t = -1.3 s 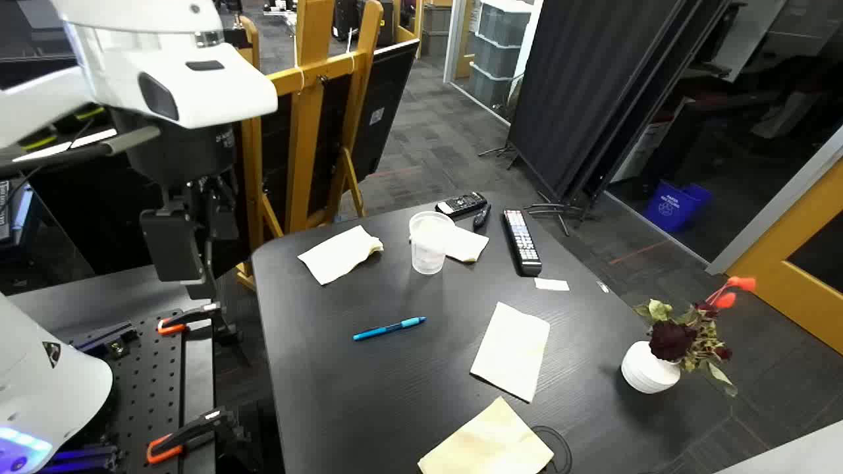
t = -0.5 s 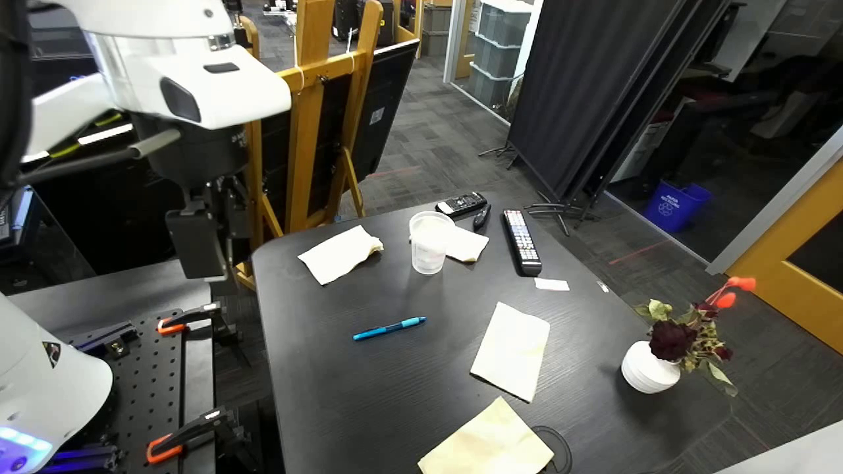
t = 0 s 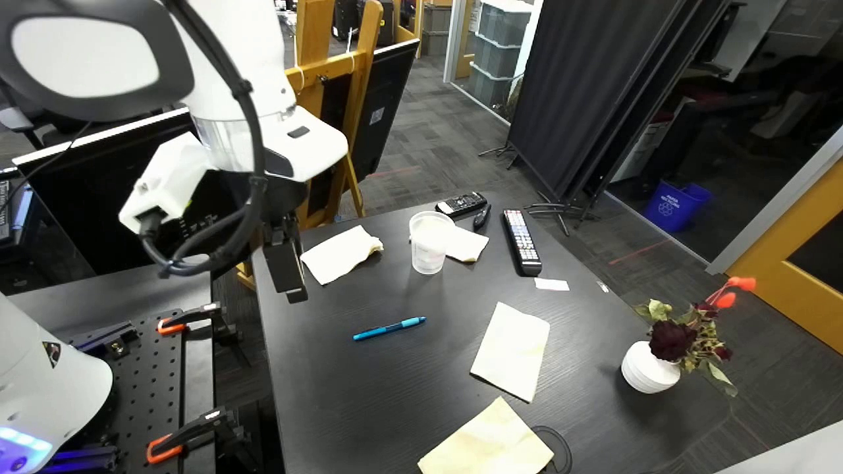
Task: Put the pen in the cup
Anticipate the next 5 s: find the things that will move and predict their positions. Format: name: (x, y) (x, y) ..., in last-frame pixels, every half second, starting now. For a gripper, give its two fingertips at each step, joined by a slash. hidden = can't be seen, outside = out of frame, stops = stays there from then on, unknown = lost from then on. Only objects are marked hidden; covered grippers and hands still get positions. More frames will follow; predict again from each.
blue pen: (389, 329) (389, 329) (389, 329) (389, 329) (389, 329) (389, 329) (389, 329) (390, 327) (395, 317) (402, 291) (409, 247)
gripper: (301, 296)/(296, 251) (320, 313)/(311, 272) (345, 321)/(334, 281) (373, 328)/(363, 289) (398, 337)/(386, 298) (411, 342)/(399, 304) (420, 346)/(408, 308) (421, 338)/(415, 321) (421, 329)/(419, 324) (435, 288)/(433, 283) (449, 222)/(446, 217)

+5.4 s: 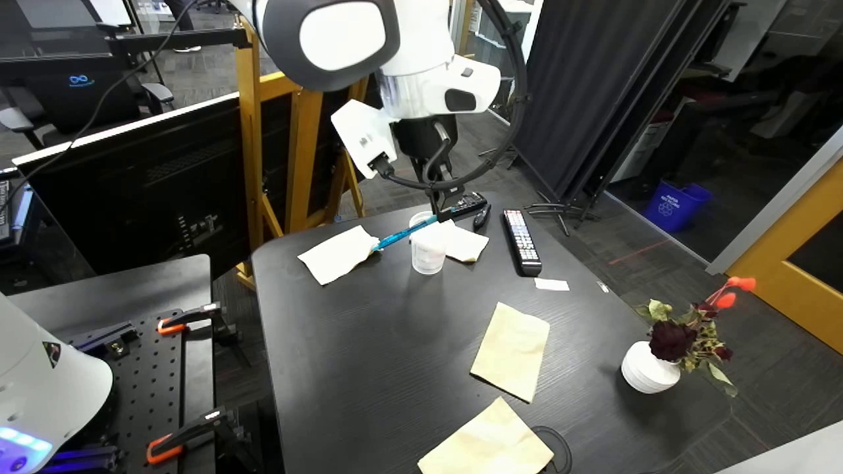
blue pen: (410, 230) (416, 229) (423, 224) (428, 211) (432, 201) (430, 188) (427, 178) (433, 185) (435, 196) (435, 209) (432, 226)
gripper: (446, 218)/(442, 213) (446, 218)/(442, 214) (455, 207)/(451, 203) (454, 187)/(449, 184) (456, 173)/(450, 170) (449, 155)/(444, 153) (440, 143)/(434, 141) (441, 152)/(435, 152) (444, 161)/(438, 160) (441, 172)/(436, 172) (439, 186)/(433, 185)

